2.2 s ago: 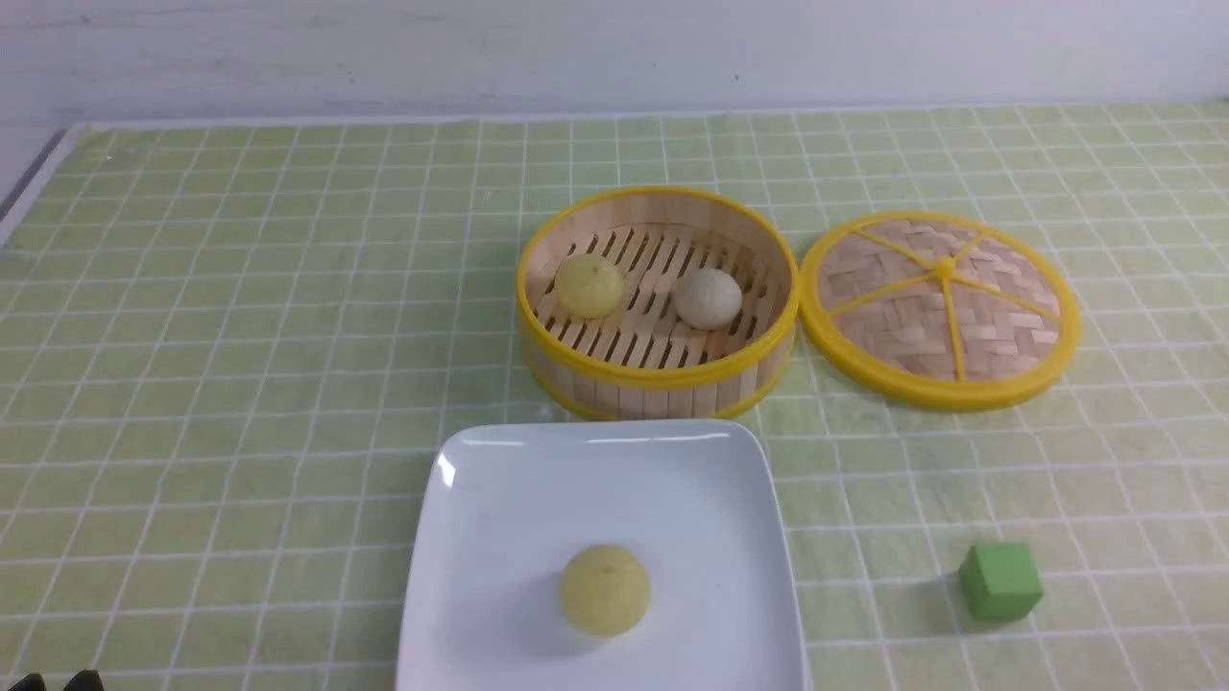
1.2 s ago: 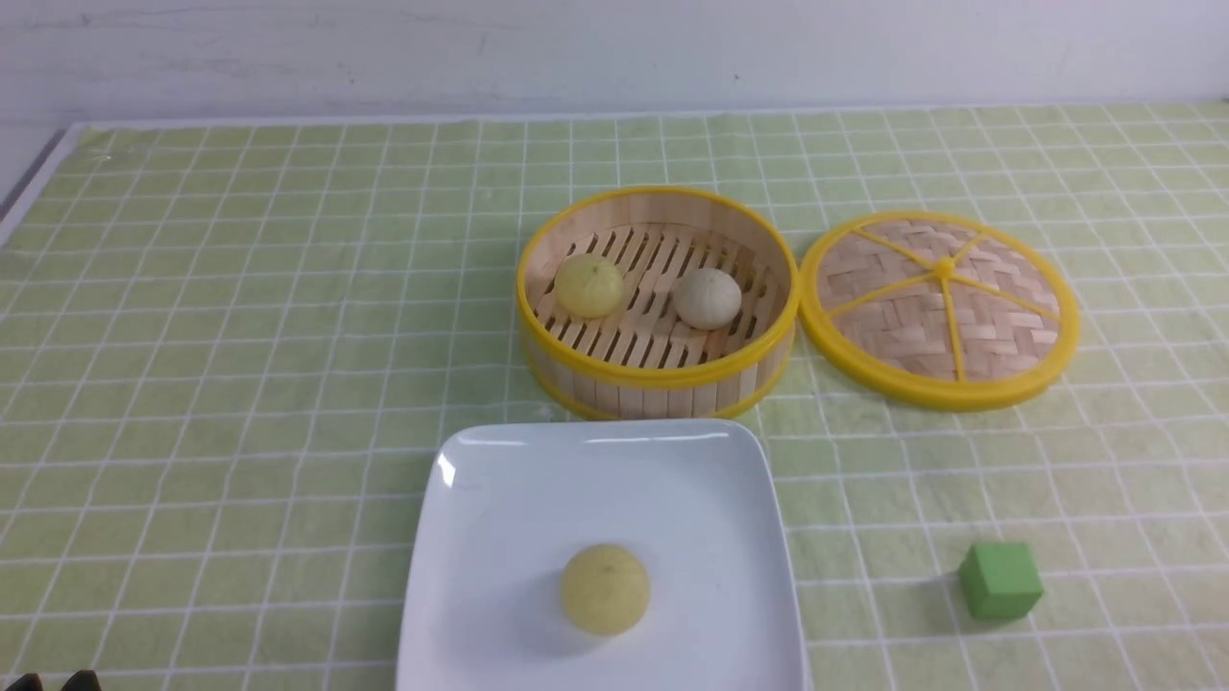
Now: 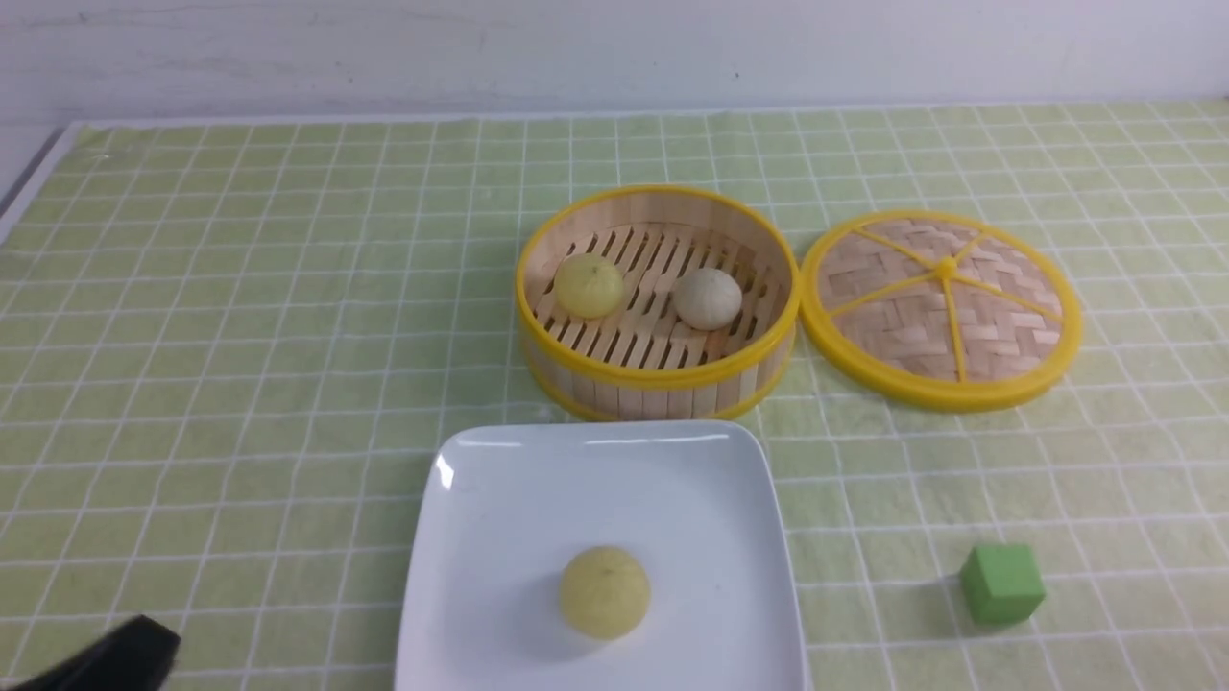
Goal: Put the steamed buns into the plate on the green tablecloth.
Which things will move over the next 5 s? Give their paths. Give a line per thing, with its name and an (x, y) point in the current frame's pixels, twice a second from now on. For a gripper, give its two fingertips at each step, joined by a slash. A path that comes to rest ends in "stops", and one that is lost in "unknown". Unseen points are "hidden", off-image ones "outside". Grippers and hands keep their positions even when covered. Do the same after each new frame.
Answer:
yellow steamed bun: (590, 286) (590, 286) (590, 286) (590, 286) (572, 269) (547, 227) (526, 505) (515, 522) stops
white steamed bun: (707, 298) (707, 298) (707, 298) (707, 298) (707, 298) (707, 298) (707, 298) (707, 298) (707, 298) (732, 261) (713, 419)
robot's left gripper: (155, 664)/(160, 644) (249, 538)/(250, 538) (510, 326)/(536, 322) (586, 247)/(622, 254) (573, 278)/(587, 282) (529, 200)/(533, 201) (502, 470)/(535, 472) (424, 345)/(466, 344) (236, 343)/(237, 343) (245, 326)/(246, 326) (249, 323)/(253, 323)
robot's right gripper: outside outside (1215, 673)/(1218, 673) (1196, 637)/(1201, 637) (1179, 641)/(1187, 640) (1177, 648)/(1186, 648) (1171, 652)/(1182, 651) (1026, 418)/(1027, 418) (715, 269)/(753, 259) (725, 275)/(729, 274) (676, 530)/(690, 523)

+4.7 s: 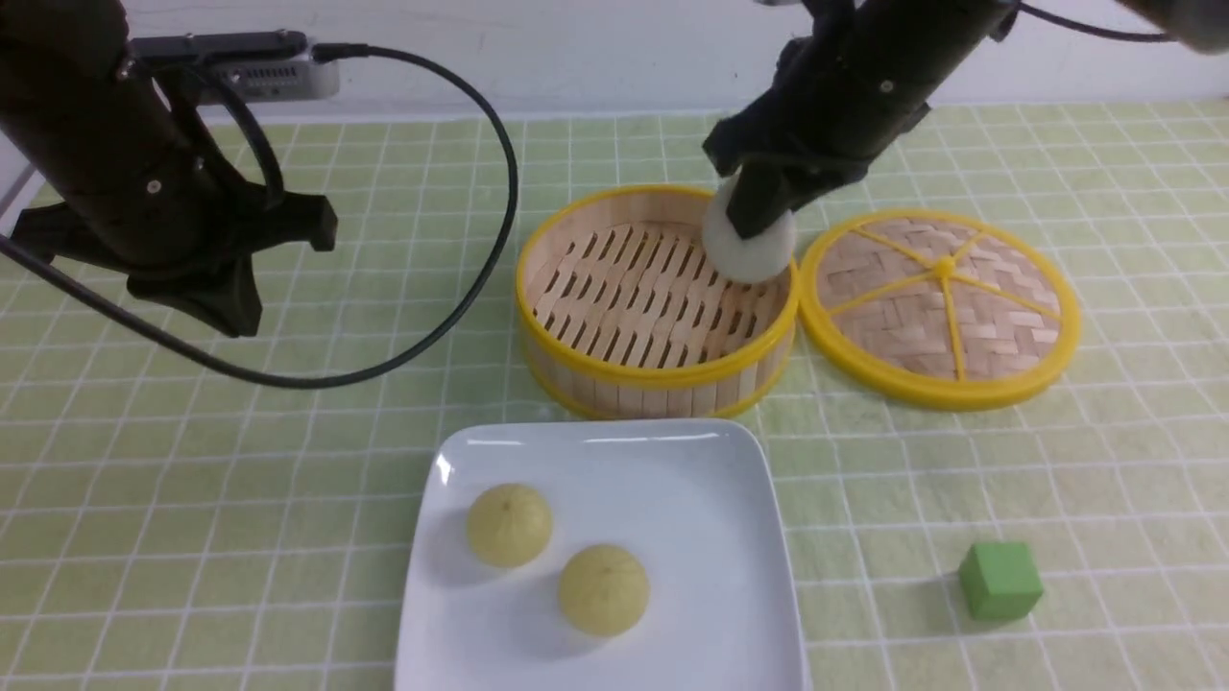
white steamed bun: (749, 236) (689, 541) (712, 536) stops
robot's left gripper: (248, 322)/(250, 322) (247, 325)/(252, 325) (242, 336)/(249, 335) (252, 341)/(260, 341) (258, 323)/(267, 323) (236, 317)/(249, 317) (199, 262)/(213, 263) outside (77, 571)/(78, 571) (78, 579)/(78, 579) outside
robot's right gripper: (738, 224)/(743, 223) (654, 541)/(706, 514) (790, 383)/(839, 352) (1170, 443)/(1170, 443) (1176, 491)/(1176, 490) outside outside outside stops

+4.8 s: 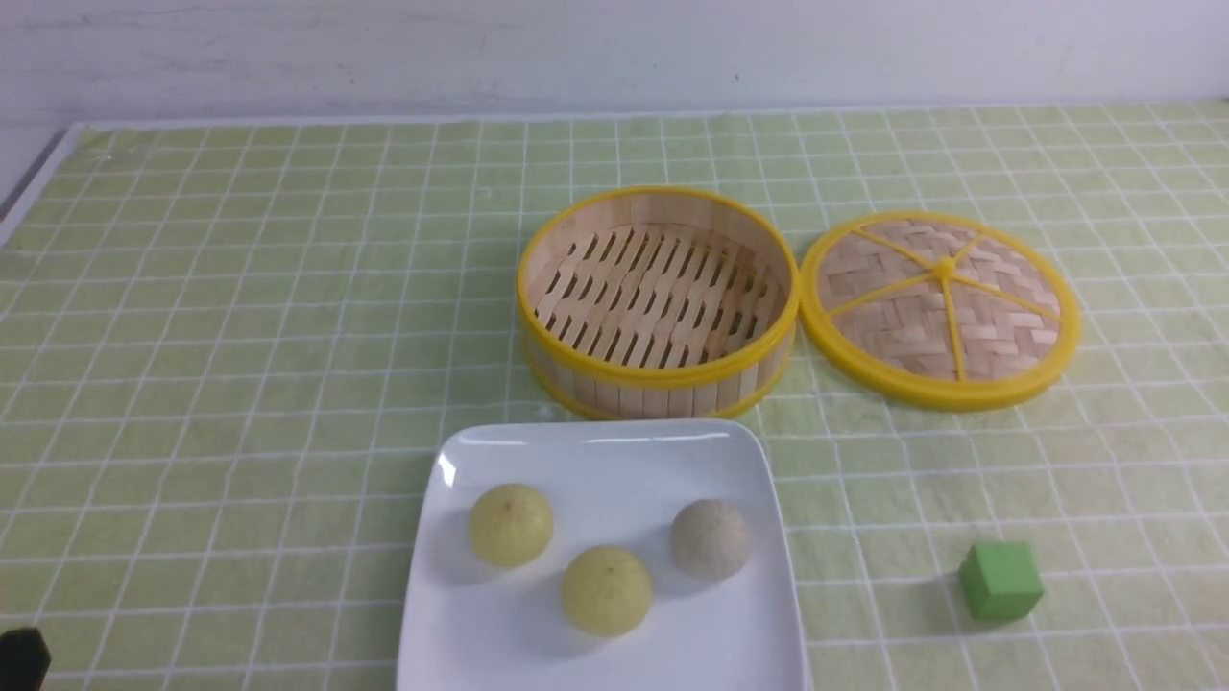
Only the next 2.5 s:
robot's left gripper: (23, 645)/(26, 645) outside stops

